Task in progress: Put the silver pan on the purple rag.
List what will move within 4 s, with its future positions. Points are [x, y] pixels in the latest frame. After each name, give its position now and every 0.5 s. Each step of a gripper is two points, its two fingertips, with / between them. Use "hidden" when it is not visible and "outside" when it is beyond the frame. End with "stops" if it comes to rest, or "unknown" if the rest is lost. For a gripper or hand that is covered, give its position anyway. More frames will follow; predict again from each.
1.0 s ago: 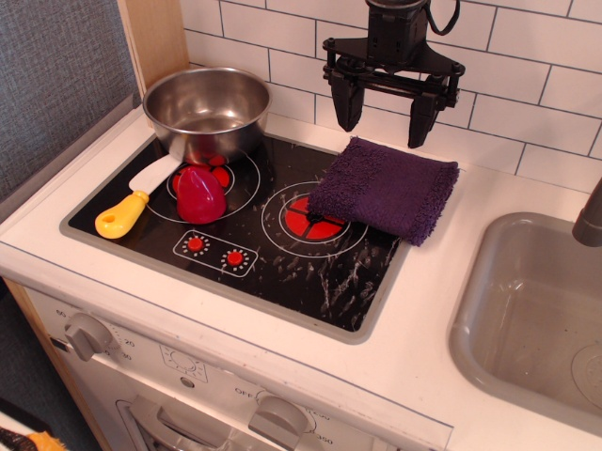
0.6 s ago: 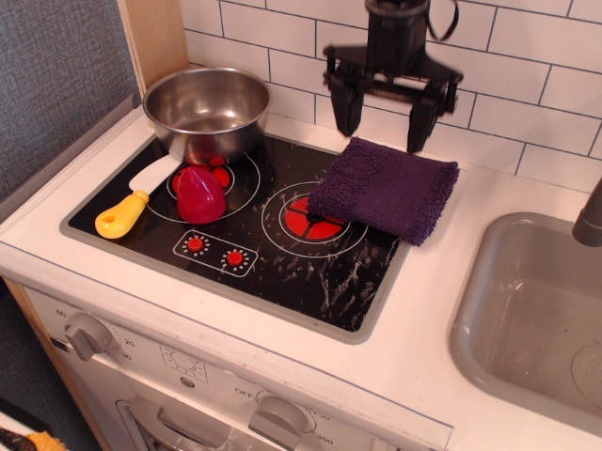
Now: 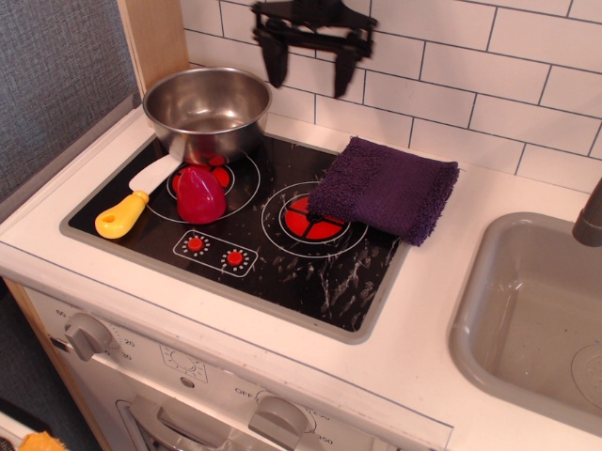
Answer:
silver pan: [207, 116] [207, 116] [208, 116] [225, 113] [290, 77] [356, 99] [372, 116] [375, 141] [373, 149]
black robot gripper: [277, 87]/[339, 97] [257, 118]/[317, 129] [246, 137]/[295, 151] [267, 127]/[287, 138] [339, 88]/[352, 97] [408, 121]/[420, 130] [422, 140]/[434, 150] [422, 167]/[434, 179] [416, 179]/[435, 195]

